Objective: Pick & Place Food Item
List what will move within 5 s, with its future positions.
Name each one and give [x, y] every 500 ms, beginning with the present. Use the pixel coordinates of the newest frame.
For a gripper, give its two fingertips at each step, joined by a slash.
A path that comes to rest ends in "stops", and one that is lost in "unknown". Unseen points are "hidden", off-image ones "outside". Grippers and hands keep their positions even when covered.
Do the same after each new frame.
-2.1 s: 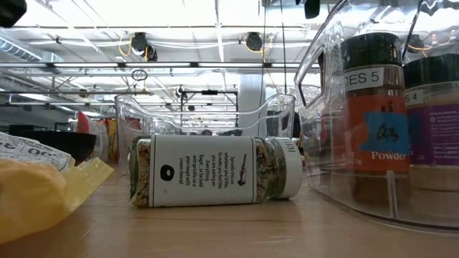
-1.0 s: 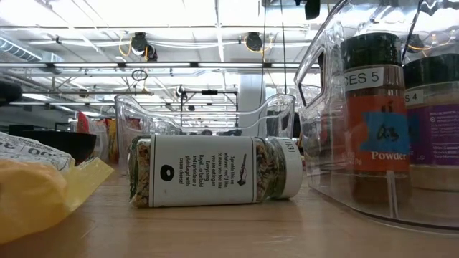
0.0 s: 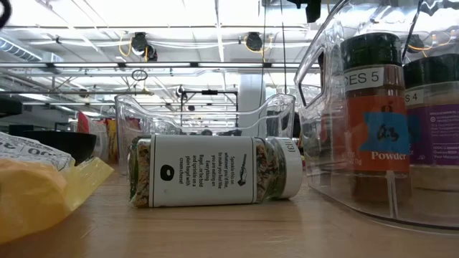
robot's left gripper: outside outside outside [119, 9]/[118, 7] [207, 36]/[207, 35] outside outside outside outside outside outside

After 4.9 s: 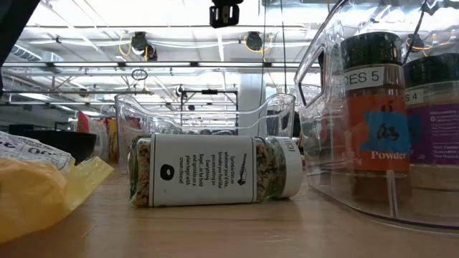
teal spoon: hidden hidden hidden [203, 22] [200, 75] [200, 121] [205, 137] [204, 148] hidden hidden hidden
robot's right gripper: outside outside outside [214, 17]/[214, 18] [219, 64]/[219, 65] [233, 100]/[234, 100] [238, 118]/[238, 119] [234, 123]/[234, 124] [226, 117]/[232, 122] [199, 42]/[206, 54] [213, 32]/[218, 43]

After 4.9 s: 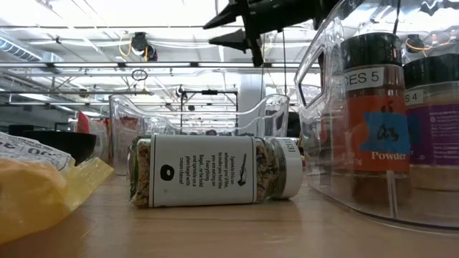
pink and green snack packet: hidden hidden hidden hidden hidden hidden hidden hidden [271, 119] [272, 85] [274, 45]
robot's left gripper: outside outside outside outside outside outside outside outside [174, 8]/outside [208, 7]/outside outside
robot's right gripper: [206, 27]/[211, 39] [264, 68]/[271, 75] [300, 121]/[311, 127] [294, 132]/[302, 140] [299, 135]/[307, 142] [302, 149]/[311, 155] [298, 155]/[302, 158] [283, 132]/[283, 132] [281, 84]/[281, 84] [287, 47]/[287, 47] [284, 8]/[284, 8]

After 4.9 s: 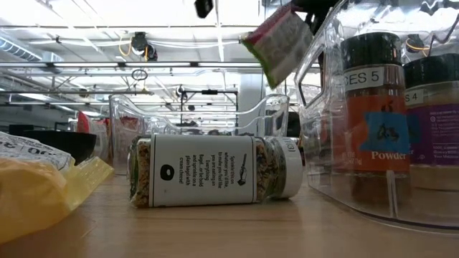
pink and green snack packet: [278, 44] [259, 46] [249, 41] [241, 36] [233, 30] [233, 28] [234, 27] [233, 27] [202, 22] [168, 23] [128, 42]
robot's left gripper: outside outside [238, 1]/outside [234, 3]/outside outside outside outside outside outside outside [130, 19]/[130, 19]
robot's right gripper: [288, 6]/[288, 6] [268, 14]/[268, 14] outside outside outside outside outside outside outside/[250, 7] outside/[264, 6] outside/[264, 6]

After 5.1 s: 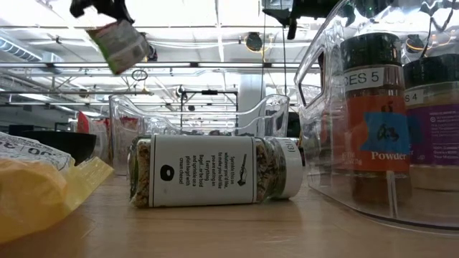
pink and green snack packet: [120, 46] [118, 76] [116, 106] [110, 123] [108, 135] [108, 137] [108, 138] stops
robot's left gripper: [132, 25]/[133, 25] [128, 57]/[128, 57] [122, 80]/[123, 80] [112, 94]/[113, 94] [111, 109]/[113, 108] [119, 104]/[121, 103] [118, 111]/[127, 107] [120, 97]/[135, 91] [120, 86]/[134, 80] [151, 74]/[162, 66] [156, 72]/[165, 64]
robot's right gripper: outside/[264, 8] [263, 2]/[262, 15] [262, 6]/[262, 18] [262, 11]/[263, 23] [262, 15]/[263, 26] [261, 15]/[262, 26] [259, 14]/[260, 26] [259, 15]/[260, 27] [259, 15]/[260, 27] [258, 14]/[259, 25] [258, 19]/[259, 30]

